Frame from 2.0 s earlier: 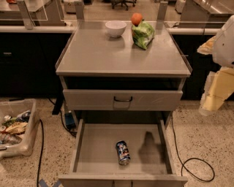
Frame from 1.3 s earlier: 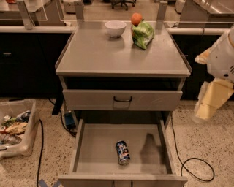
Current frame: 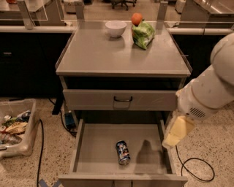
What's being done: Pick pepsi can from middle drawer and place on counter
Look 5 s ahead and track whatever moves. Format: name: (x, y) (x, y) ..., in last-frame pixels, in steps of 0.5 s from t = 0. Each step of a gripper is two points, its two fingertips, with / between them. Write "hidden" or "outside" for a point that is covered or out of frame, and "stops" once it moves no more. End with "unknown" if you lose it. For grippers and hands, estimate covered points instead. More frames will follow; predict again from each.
robot gripper: (166, 146)/(165, 141) (153, 154)/(152, 149) (148, 154)/(148, 149) (143, 154)/(143, 149) (130, 160)/(130, 154) (118, 167)/(120, 159) (114, 172)/(119, 159) (107, 166)/(119, 154) (101, 159)/(119, 149) (100, 158)/(119, 149) (102, 157)/(122, 149)

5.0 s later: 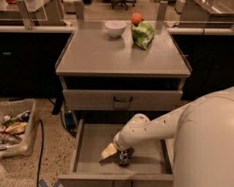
blue pepsi can: (123, 153) (123, 153) (123, 153) (123, 154) (121, 156) (118, 159) (115, 161) (115, 161) (112, 153) (112, 135) (122, 116)
robot gripper: (102, 157)/(122, 149) (101, 159)/(124, 151) (101, 163)/(126, 152) (100, 164)/(125, 152) (99, 167)/(126, 153) (102, 165)/(122, 154) (106, 163)/(118, 155) (105, 162)/(117, 155) (102, 152)/(114, 146) (102, 134)/(112, 128) (111, 114)/(120, 108)

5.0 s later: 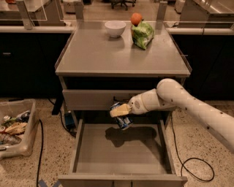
blue pepsi can: (122, 116) (122, 109) (122, 102) (123, 91) (128, 73) (128, 62) (125, 47) (118, 44) (114, 46) stops
robot gripper: (111, 114)/(120, 108) (111, 107)/(120, 102) (111, 100)/(121, 95) (112, 88)/(122, 84) (117, 68)/(126, 64) (117, 57)/(126, 53) (114, 43)/(123, 39) (108, 40)/(116, 37) (103, 43)/(112, 39) stops

